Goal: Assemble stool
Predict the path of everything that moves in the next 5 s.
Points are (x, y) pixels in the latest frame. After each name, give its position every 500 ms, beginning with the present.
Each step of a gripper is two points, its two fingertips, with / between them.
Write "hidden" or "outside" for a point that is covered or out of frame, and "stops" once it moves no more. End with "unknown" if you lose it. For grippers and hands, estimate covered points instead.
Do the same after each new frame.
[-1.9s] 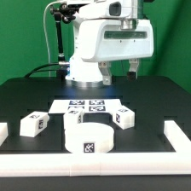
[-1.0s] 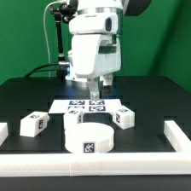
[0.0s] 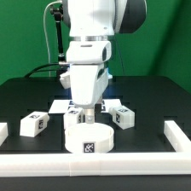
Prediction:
round white stool seat: (89, 138) (89, 138) (89, 138) (90, 139) (93, 140) (96, 141) (119, 143) (137, 144) (149, 145) (151, 145) (151, 145)
gripper: (90, 122)/(96, 113) (88, 130)/(94, 120) (89, 135)/(94, 124) (90, 132)/(93, 126) (91, 129)/(91, 129) (95, 130)/(95, 129) (118, 132)/(118, 132) (138, 134)/(138, 133) (154, 135)/(154, 135) (153, 136)/(155, 131) (144, 120)/(150, 111)

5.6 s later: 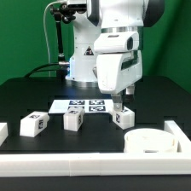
gripper: (121, 110)/(129, 103) (115, 109)/(133, 103) (112, 109)/(137, 104) (115, 110)/(140, 105) (120, 108)/(143, 101) (115, 107)/(140, 101) (115, 106)/(139, 100) (114, 104)/(138, 99) (114, 106)/(137, 100) (113, 111)/(137, 104) (113, 122)/(137, 115)

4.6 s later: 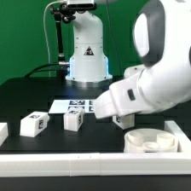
white stool leg: (123, 117) hidden hidden hidden hidden (131, 103) (134, 102) (136, 102) (142, 97) (141, 96) (147, 95)
gripper: (112, 114)/(136, 108) (114, 124)/(137, 117) (118, 124)/(133, 120) (120, 123)/(132, 119) (125, 103)/(138, 99) (128, 109)/(140, 105) (135, 102)/(149, 99) (134, 104)/(147, 101) (137, 91)/(153, 88) (130, 94)/(147, 92) (132, 92)/(150, 89)

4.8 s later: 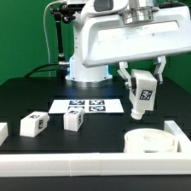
round white stool seat: (151, 145) (151, 145) (151, 145) (151, 145) (151, 145) (151, 145) (151, 145) (148, 146) (145, 146) stops
white stool leg: (143, 93) (153, 97) (164, 100) (168, 102) (167, 105) (167, 108) (167, 112) (165, 115) (162, 118) (158, 120) (155, 121)
gripper: (134, 89)/(152, 86) (132, 93)/(150, 90) (160, 97)/(178, 92) (157, 96)/(176, 92) (158, 98)/(176, 94) (159, 103)/(177, 100) (159, 107)/(177, 103) (158, 113)/(175, 109) (154, 113)/(171, 110) (150, 113)/(175, 109) (141, 102)/(177, 97)

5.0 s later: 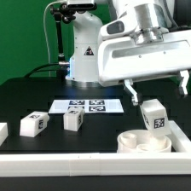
white stool leg: (155, 121) (149, 121) stops
gripper: (141, 102)/(177, 97) (139, 98)/(175, 93) (137, 98)/(172, 93) (140, 103)/(175, 97) (144, 100)/(178, 91) (146, 101)/(176, 91) (145, 102)/(161, 92) (148, 103)/(150, 94) (147, 106)/(135, 98) (145, 109)/(130, 102) (148, 114)/(134, 106)

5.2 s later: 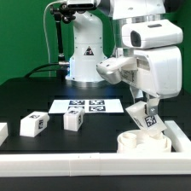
round white stool seat: (144, 146) (144, 146) (150, 146) (152, 146) stops
white stool leg: (147, 121) (147, 121) (156, 121) (163, 120) (167, 120) (168, 120) (168, 121) (169, 122) (170, 122) (173, 123) (175, 124)
gripper: (150, 114)/(140, 108) (150, 114)/(143, 109) (157, 115)/(157, 109) (162, 115)/(171, 109) (164, 115)/(178, 110) (161, 115)/(179, 111) (159, 115)/(178, 114) (159, 114)/(177, 115) (161, 114)/(176, 117) (163, 113)/(175, 116) (158, 104)/(186, 107)

